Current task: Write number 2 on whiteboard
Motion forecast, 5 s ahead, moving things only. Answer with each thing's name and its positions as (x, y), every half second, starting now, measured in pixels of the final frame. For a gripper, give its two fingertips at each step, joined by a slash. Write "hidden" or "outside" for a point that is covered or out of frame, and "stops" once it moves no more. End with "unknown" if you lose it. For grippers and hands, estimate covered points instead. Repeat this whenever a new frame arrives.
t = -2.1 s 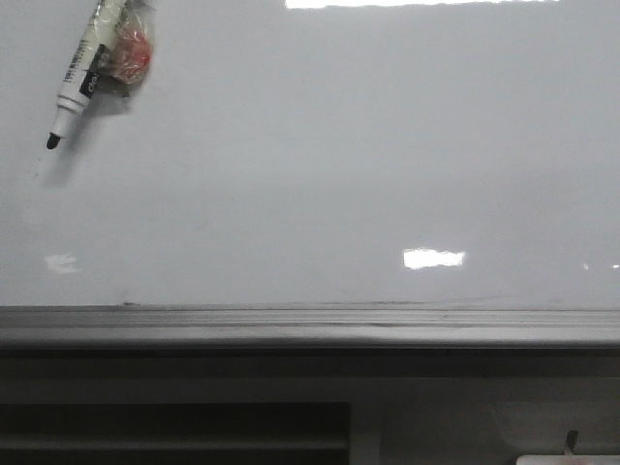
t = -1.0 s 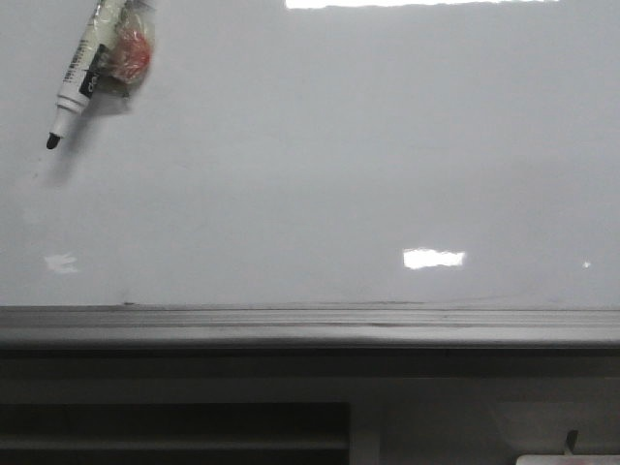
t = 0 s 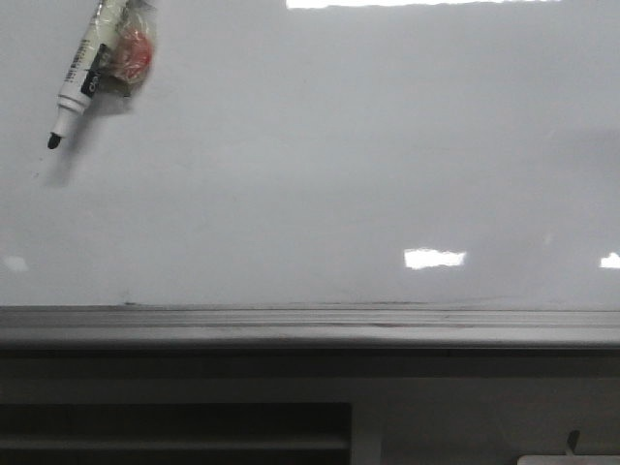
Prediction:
whiteboard marker with taped red magnet: (94, 58) (94, 58) (94, 58) (94, 58) (97, 58) (182, 85) (302, 92) (332, 55) (347, 38) (361, 21) (373, 9)
left gripper: outside outside (77, 35)/(24, 53) (138, 42)/(89, 50) (123, 43)/(108, 46) (201, 82)/(186, 82) (322, 95)/(306, 93) (355, 54)/(339, 55) outside outside outside

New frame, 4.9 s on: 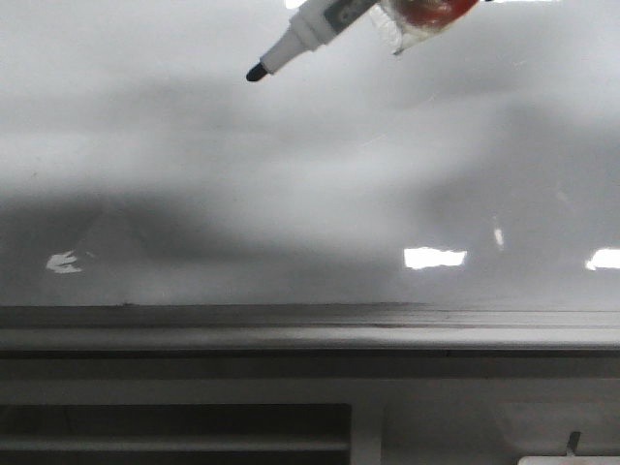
whiteboard marker with taped red magnet: (373, 8) (373, 14) (373, 14) (397, 5) hidden hidden (352, 4) (379, 12) (436, 17) (460, 65) (480, 104)
right gripper: outside outside outside outside outside outside outside outside (469, 0)/(480, 3) (498, 43)/(507, 50) (521, 78)/(529, 88)

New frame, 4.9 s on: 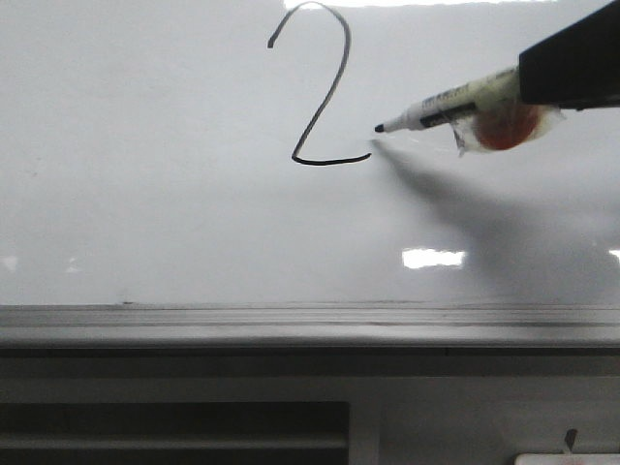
whiteboard marker with taped red magnet: (480, 104) hidden hidden (140, 2) (116, 4) (109, 3) (108, 3) (110, 4) hidden hidden hidden

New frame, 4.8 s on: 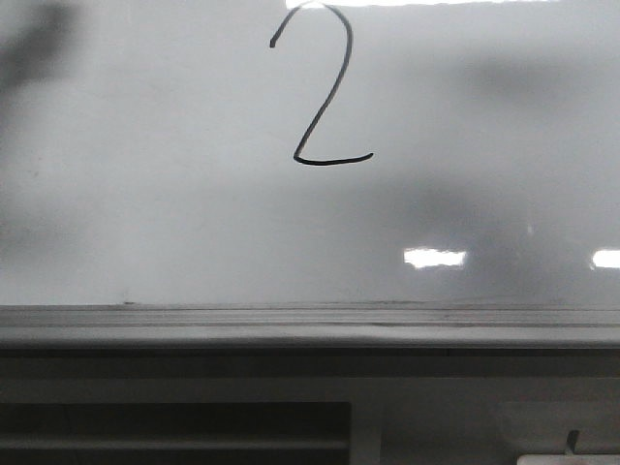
whiteboard marker with taped red magnet: hidden (42, 21) (82, 21) (100, 28) stops
left gripper: outside (67, 2)/(50, 8) (108, 3)/(91, 8) (143, 8)/(104, 20) outside outside outside outside outside outside outside

